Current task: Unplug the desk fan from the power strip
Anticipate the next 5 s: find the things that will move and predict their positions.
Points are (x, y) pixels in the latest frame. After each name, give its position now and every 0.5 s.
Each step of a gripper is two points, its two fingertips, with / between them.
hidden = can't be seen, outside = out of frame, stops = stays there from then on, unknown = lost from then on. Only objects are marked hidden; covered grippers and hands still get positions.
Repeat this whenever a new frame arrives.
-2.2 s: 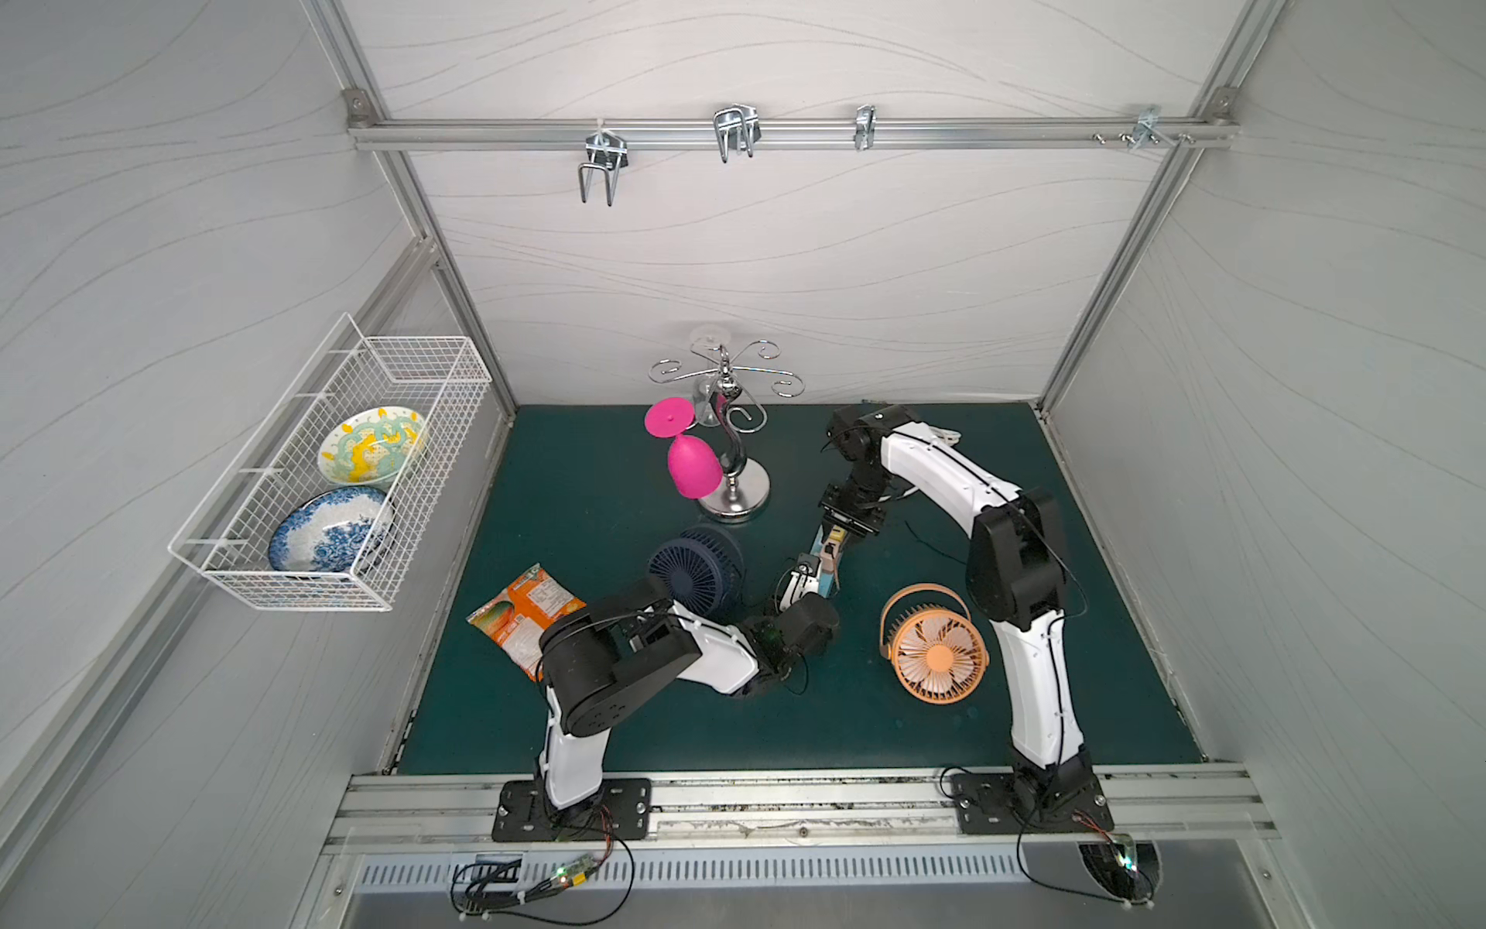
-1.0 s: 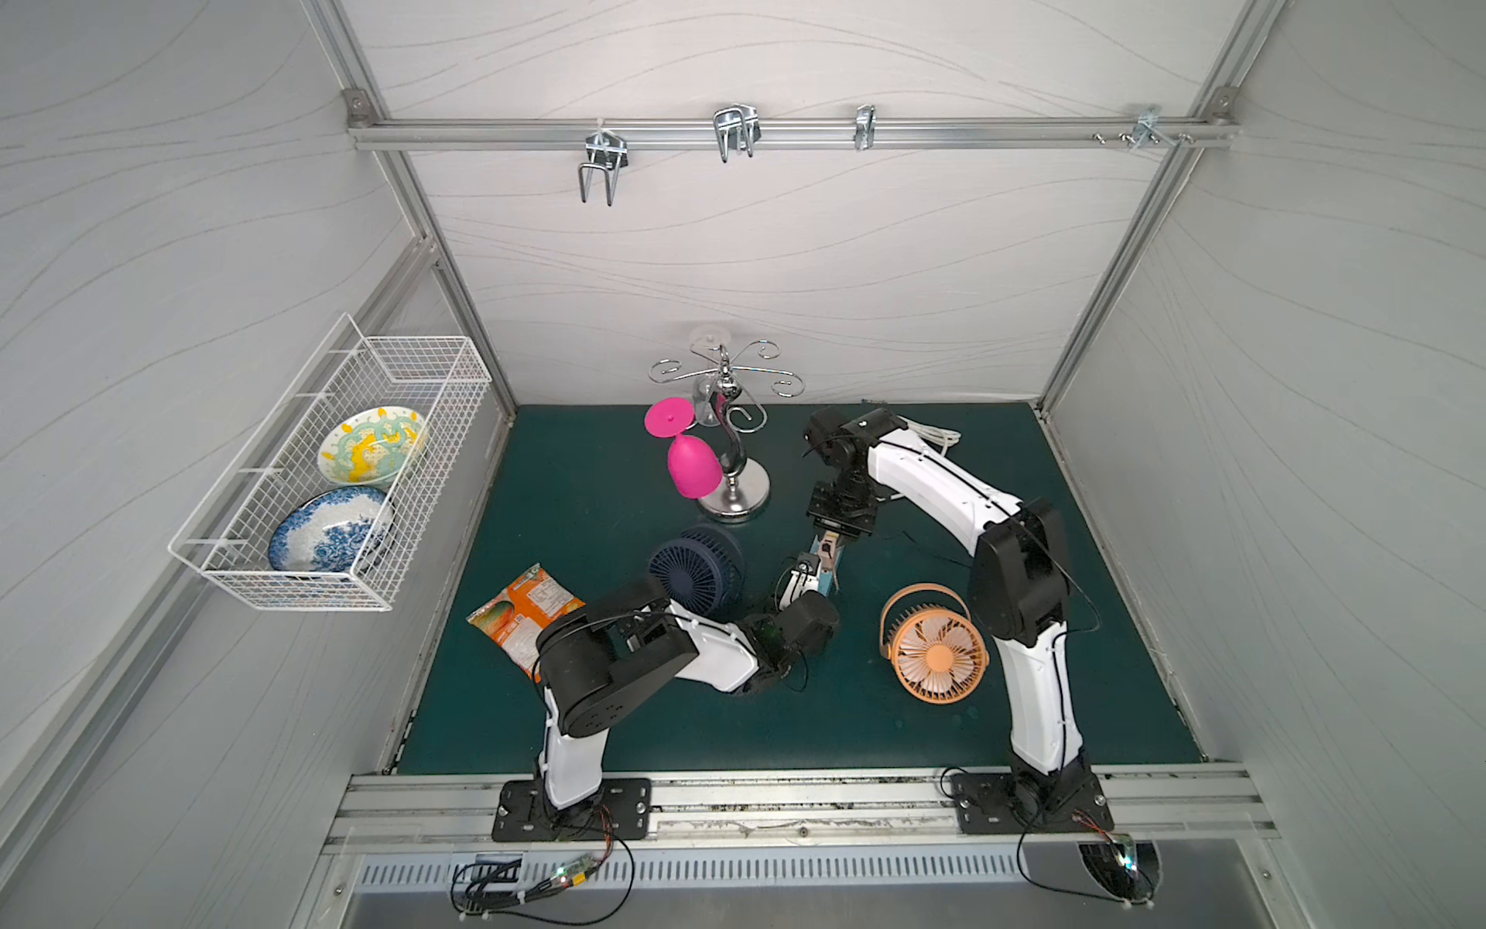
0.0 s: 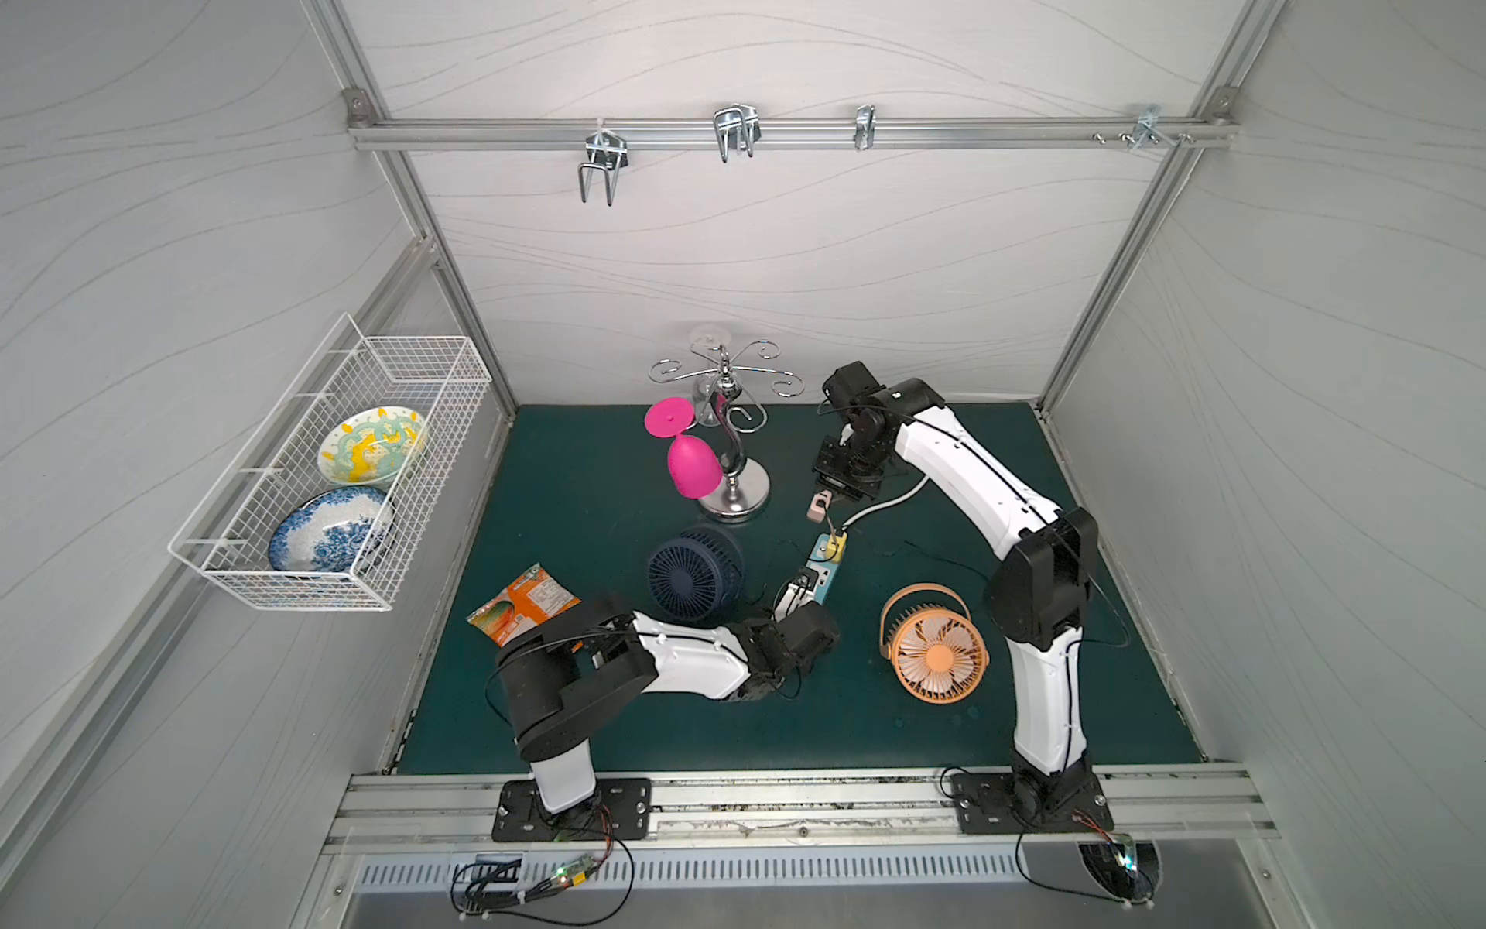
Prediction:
pink plug adapter: (820, 504) (792, 513) (762, 525) stops
left gripper: (792, 608)/(822, 618) (787, 629)/(820, 646) (743, 664)/(778, 683) (757, 646)/(792, 663) (772, 627)/(807, 644) (786, 610)/(820, 622) (795, 604)/(826, 613) stops
right gripper: (813, 490)/(833, 497) (785, 499)/(806, 506) (757, 511)/(776, 518) (779, 494)/(806, 502) (801, 476)/(837, 487) (824, 490)/(865, 506) (829, 519)/(871, 534) (834, 531)/(867, 540) (837, 528)/(863, 535) (834, 523)/(859, 530) (839, 516)/(862, 523)

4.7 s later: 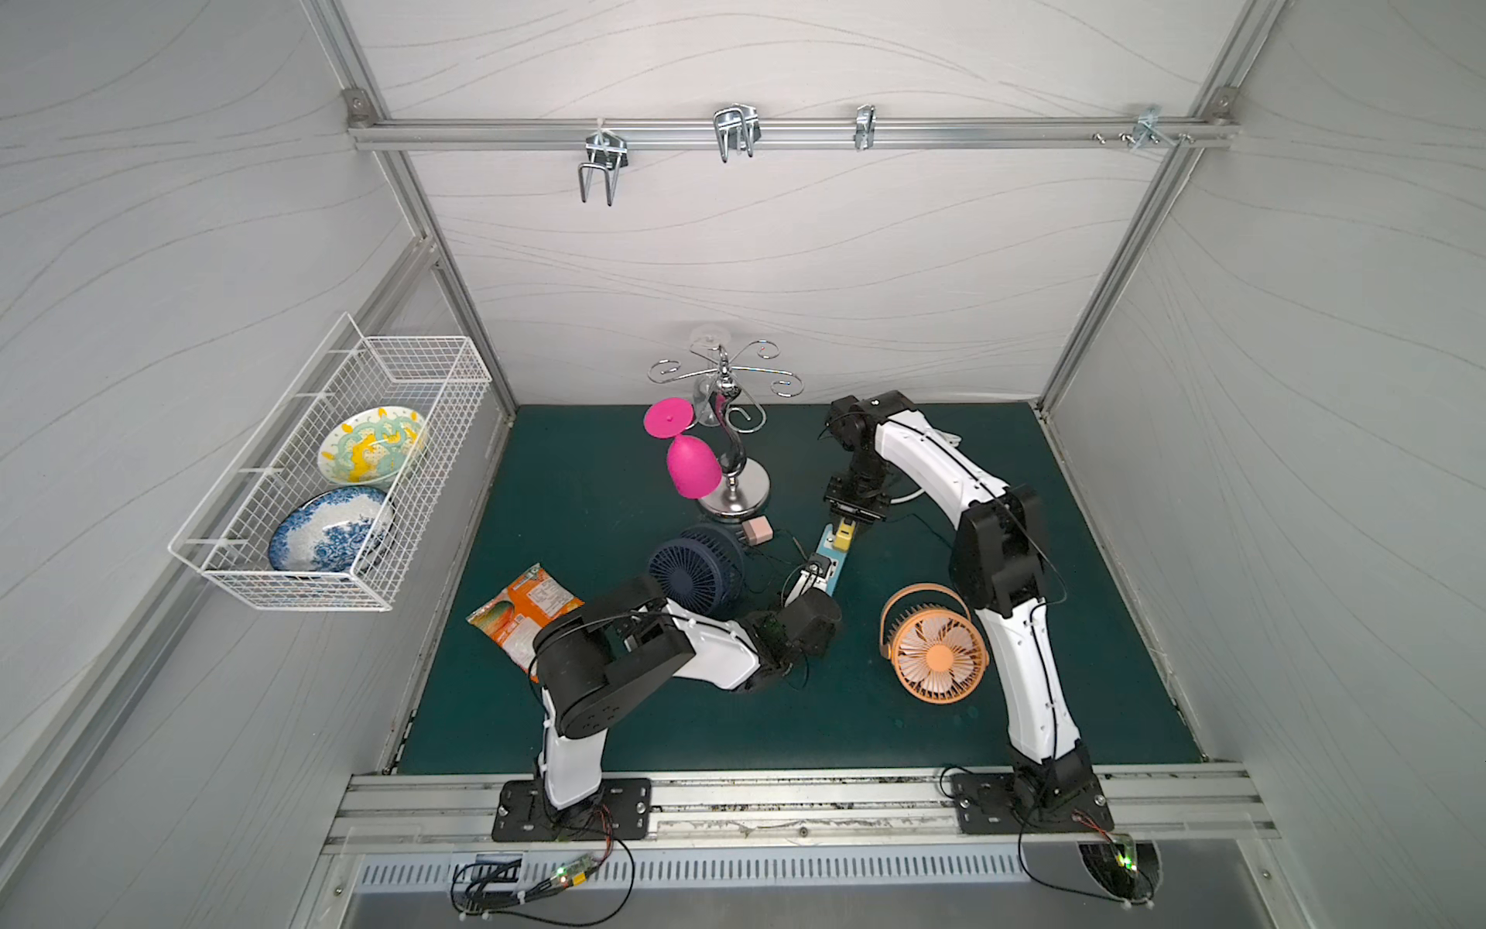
yellow plug adapter: (843, 534) (852, 527) (860, 521) (866, 508) (889, 495) (974, 499) (986, 520) (973, 530) (975, 545) stops
left gripper: (799, 597)/(829, 606) (801, 599)/(831, 608) (803, 601)/(833, 610) (801, 605)/(832, 613) (797, 608)/(828, 616) (792, 608)/(826, 617) (790, 603)/(831, 615) (780, 600)/(820, 615) (763, 586)/(802, 603) (678, 537)/(697, 561) (632, 527)/(638, 562)
right gripper: (833, 520)/(857, 527) (842, 513)/(865, 519) (851, 507)/(874, 512) (857, 495)/(881, 502) (884, 483)/(905, 494) (977, 488)/(990, 504) (990, 508)/(1000, 527) (976, 515)/(987, 538) (969, 506)/(997, 560) (998, 494)/(1037, 555) (987, 511)/(1026, 555)

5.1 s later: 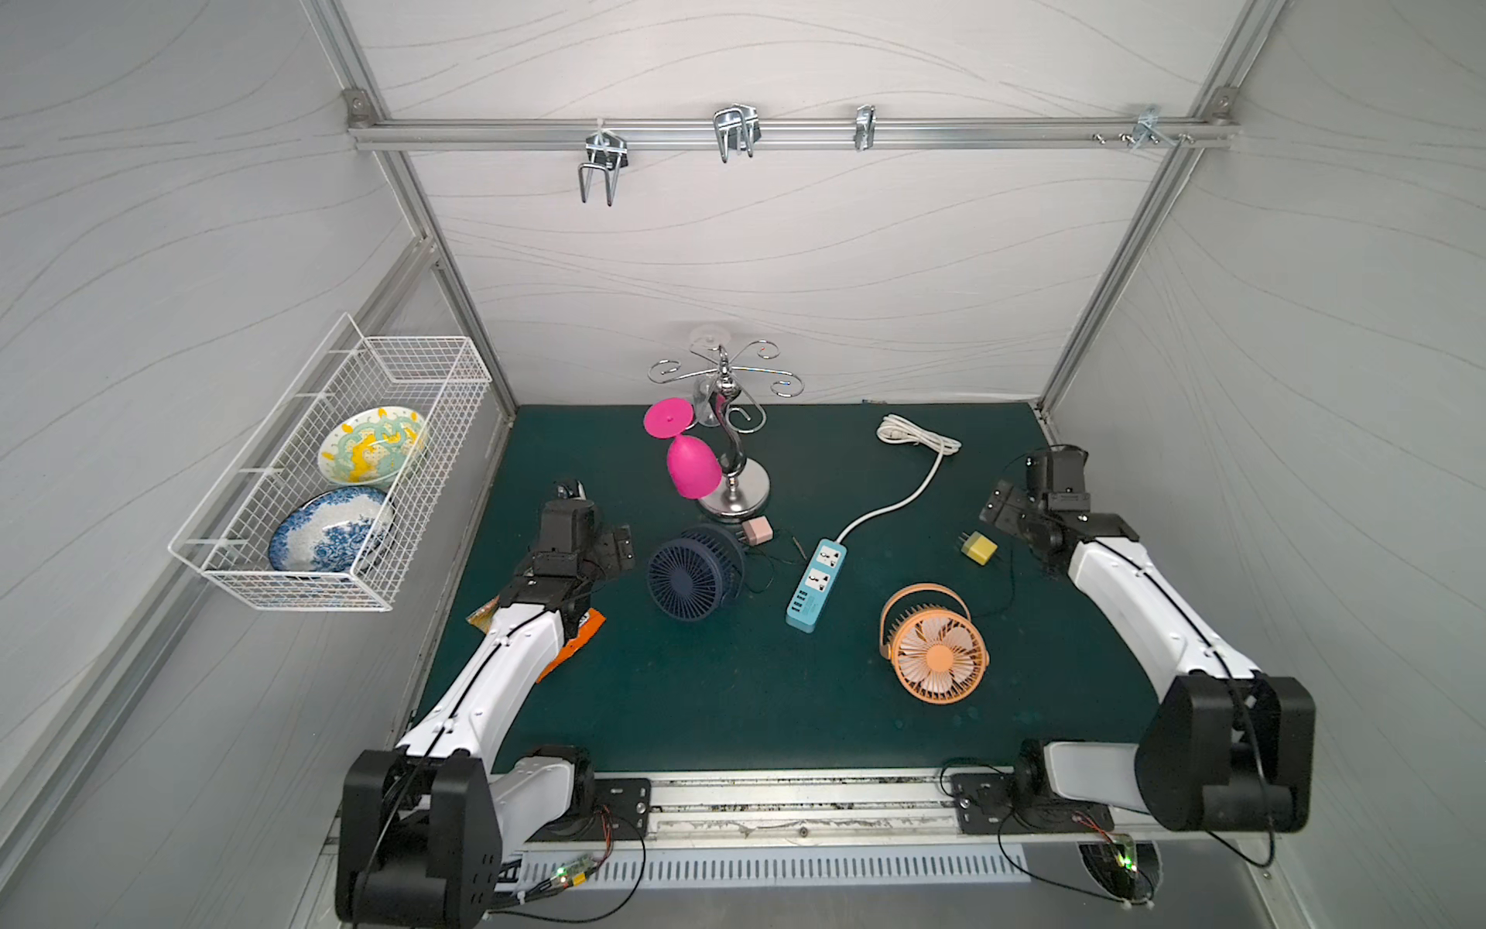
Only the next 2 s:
right gripper: (982, 516)/(1022, 555) (972, 531)/(989, 563) (966, 532)/(973, 564) stops

